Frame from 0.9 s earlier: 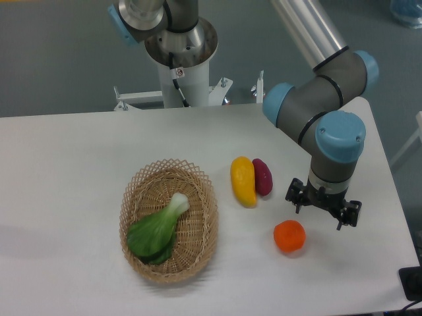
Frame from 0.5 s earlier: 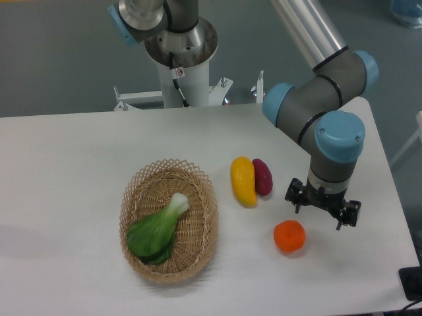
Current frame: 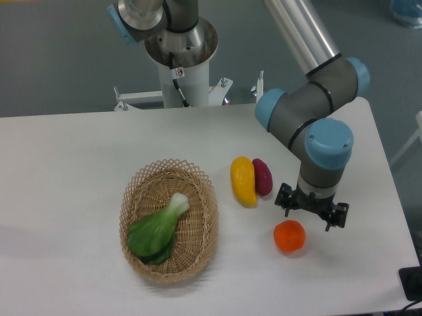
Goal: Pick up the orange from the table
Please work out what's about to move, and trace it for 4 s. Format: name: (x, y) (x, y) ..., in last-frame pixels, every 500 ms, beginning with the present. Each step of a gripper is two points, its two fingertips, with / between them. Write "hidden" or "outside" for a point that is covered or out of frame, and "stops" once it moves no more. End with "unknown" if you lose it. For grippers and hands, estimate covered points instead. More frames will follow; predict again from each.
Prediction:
orange: (289, 236) (289, 236) (289, 236) (289, 236) (293, 240) (311, 231) (323, 226) (328, 224) (328, 223)
gripper: (330, 224)/(292, 212) (311, 236)/(275, 221) (311, 242)/(276, 228) (306, 241)/(272, 227) (301, 243)/(284, 236) (323, 234)/(303, 226) (336, 227)/(314, 219) (343, 228)/(319, 218) (343, 227)/(318, 215)

